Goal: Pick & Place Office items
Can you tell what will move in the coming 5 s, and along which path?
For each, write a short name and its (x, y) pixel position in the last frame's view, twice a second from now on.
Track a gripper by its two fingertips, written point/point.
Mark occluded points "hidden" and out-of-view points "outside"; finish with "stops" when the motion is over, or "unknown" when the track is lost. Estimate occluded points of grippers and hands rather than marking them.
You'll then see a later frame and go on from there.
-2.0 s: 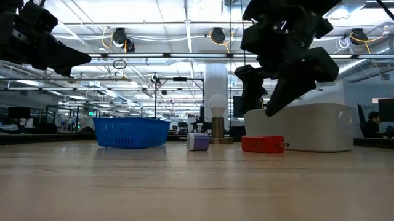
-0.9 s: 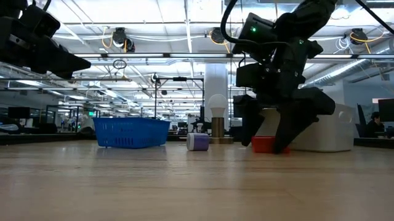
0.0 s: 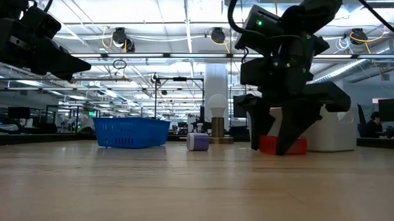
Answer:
red plug adapter: (283, 145) (267, 121) (276, 34) (309, 18) (320, 39) (310, 46) hidden hidden hidden hidden hidden
robot's right gripper: (271, 135)/(255, 133) (255, 111)/(239, 110) (266, 14)/(252, 23) (301, 1)/(290, 10) (314, 25)/(304, 32) (303, 29)/(298, 36) (282, 82)/(279, 82) (290, 111)/(286, 108) (292, 118)/(287, 114) (286, 73)/(281, 76) (316, 8)/(313, 11)

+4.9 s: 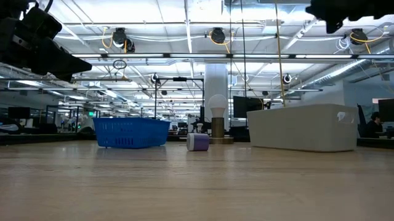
purple and white small container: (198, 142) (198, 142) (198, 142) (198, 142) (198, 142) (198, 142) (198, 142) (198, 142) (198, 142) (198, 142) (200, 127)
robot's right gripper: (309, 8)/(305, 15) (312, 31)/(311, 32) (308, 50)/(308, 50) (301, 54)/(301, 54) (255, 70)/(254, 72) (222, 76)/(218, 81) (210, 94)/(209, 98) (206, 109)/(204, 111) (205, 119)/(203, 118) (205, 124)/(203, 123) (202, 124)/(201, 123)

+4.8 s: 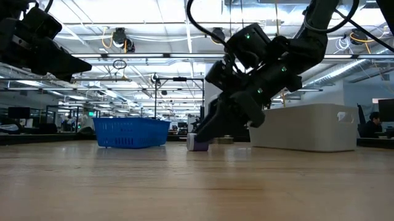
purple and white small container: (198, 142) (202, 104) (220, 70) (278, 76) hidden hidden hidden hidden hidden hidden hidden
robot's left gripper: (92, 67)/(91, 66) (92, 67)/(91, 66) (92, 67)/(91, 66) (92, 63)/(91, 63) (92, 63)/(92, 63) (92, 64)/(91, 63) (91, 50)/(91, 50) (89, 39)/(89, 39) (91, 57)/(91, 57) stops
robot's right gripper: (202, 123)/(200, 122) (203, 125)/(203, 125) (221, 50)/(219, 55) (277, 67)/(276, 70) (299, 108)/(297, 109) (296, 103)/(294, 105) (295, 61)/(290, 71) (305, 41)/(304, 41) (304, 58)/(304, 58) stops

